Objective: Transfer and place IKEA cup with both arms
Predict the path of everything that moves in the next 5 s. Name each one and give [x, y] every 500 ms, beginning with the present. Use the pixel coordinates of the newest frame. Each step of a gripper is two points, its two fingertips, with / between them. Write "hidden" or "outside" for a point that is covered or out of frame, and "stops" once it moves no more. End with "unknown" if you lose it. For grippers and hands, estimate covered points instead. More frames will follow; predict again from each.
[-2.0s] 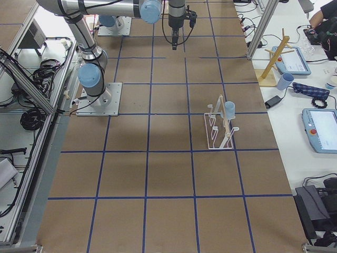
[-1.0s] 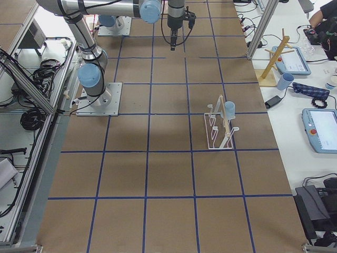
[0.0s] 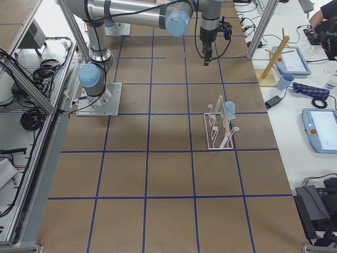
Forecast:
light blue cup: [230, 110] [230, 110] [230, 110] [230, 110] [230, 110] [230, 110] [230, 109] [231, 108] [230, 101] [226, 78] [219, 59]
robot's right gripper: [205, 54]/[207, 66] [217, 76]/[221, 89] [225, 87]/[230, 100] [229, 95]/[233, 108] [229, 99]/[233, 111] [228, 100]/[232, 112] [227, 102]/[230, 112] [228, 103]/[231, 112] [232, 99]/[235, 109] [233, 84]/[237, 94] [219, 40]/[221, 52]

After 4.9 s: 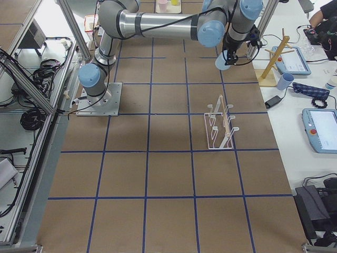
light blue cup: [223, 61] [208, 52] [193, 43] [184, 30] [177, 15] hidden hidden hidden hidden hidden hidden
robot's right gripper: [224, 54]/[227, 65] [204, 21]/[206, 32] [194, 31]/[195, 41] [183, 32]/[183, 42] [180, 10]/[179, 22] outside/[173, 9] outside/[173, 2] outside/[173, 1] stops

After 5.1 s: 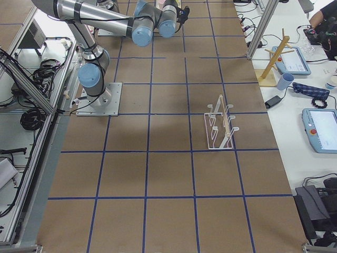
robot's right gripper: outside outside outside/[170, 0] outside outside outside/[169, 2] outside/[170, 6] [181, 4]/[174, 19] [177, 23]/[171, 38] [177, 38]/[172, 52] [173, 39]/[170, 50]

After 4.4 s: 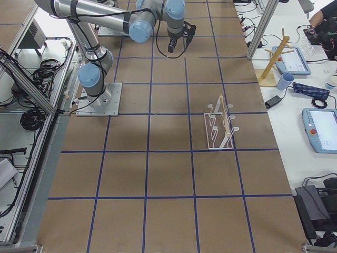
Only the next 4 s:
robot's left gripper: outside outside outside [179, 1]/[179, 1] [178, 6]/[178, 6] [177, 6]/[177, 7] outside/[179, 1] outside outside
robot's right gripper: [177, 37]/[172, 51] [173, 40]/[170, 50] [172, 35]/[169, 46] stops

